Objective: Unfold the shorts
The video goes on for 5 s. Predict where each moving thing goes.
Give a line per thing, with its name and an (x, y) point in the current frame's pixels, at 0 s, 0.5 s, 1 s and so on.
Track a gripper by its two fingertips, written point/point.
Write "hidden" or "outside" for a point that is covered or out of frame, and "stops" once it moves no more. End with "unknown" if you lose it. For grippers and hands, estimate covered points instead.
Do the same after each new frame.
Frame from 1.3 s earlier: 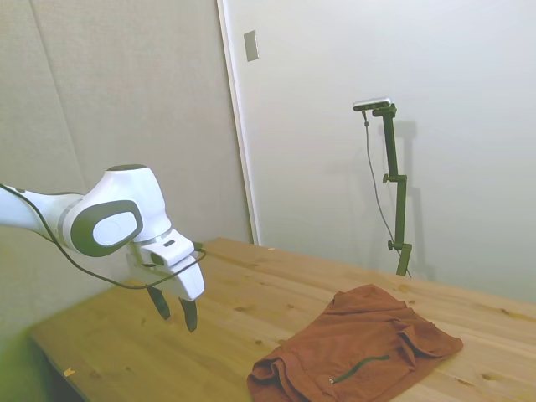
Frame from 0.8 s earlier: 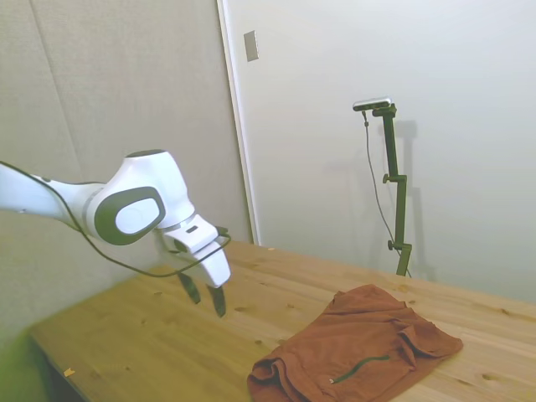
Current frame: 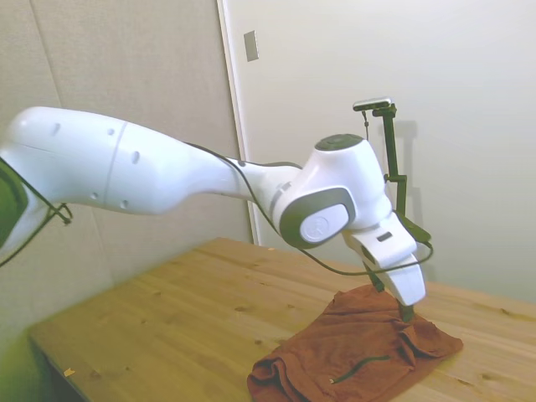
rust-colored shorts: (354, 353) (354, 353) (354, 353) (354, 353) (354, 353) (355, 352) (356, 351) (352, 348) (344, 343) stops
gripper: (404, 317)/(380, 289) (437, 349)/(414, 317) (432, 359)/(411, 326) (427, 360)/(407, 327) (422, 354)/(411, 336) (416, 346)/(413, 342) (406, 321)/(406, 321) (331, 260)/(331, 260) (273, 257)/(273, 257) (261, 267)/(261, 267) (257, 262)/(252, 260)

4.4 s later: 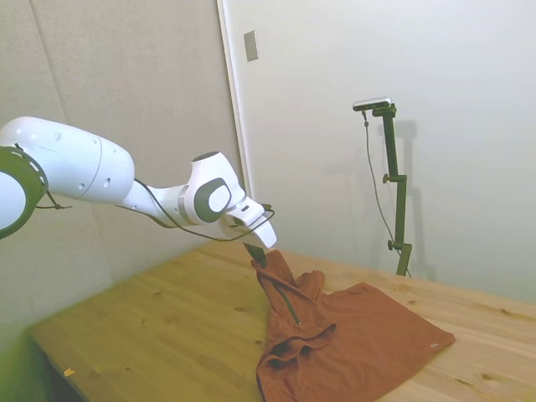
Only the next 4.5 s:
rust-colored shorts: (342, 343) (341, 343) (340, 343) (340, 343) (340, 343) (340, 343) (340, 343) (340, 342) (333, 342) (318, 341)
gripper: (264, 265)/(264, 265) (256, 264)/(253, 263) (278, 260)/(268, 257) (331, 300)/(299, 293) (349, 323)/(315, 316) (345, 328)/(312, 321) (337, 328)/(314, 323) (329, 324)/(319, 322) (297, 305)/(297, 304) (218, 317)/(218, 317)

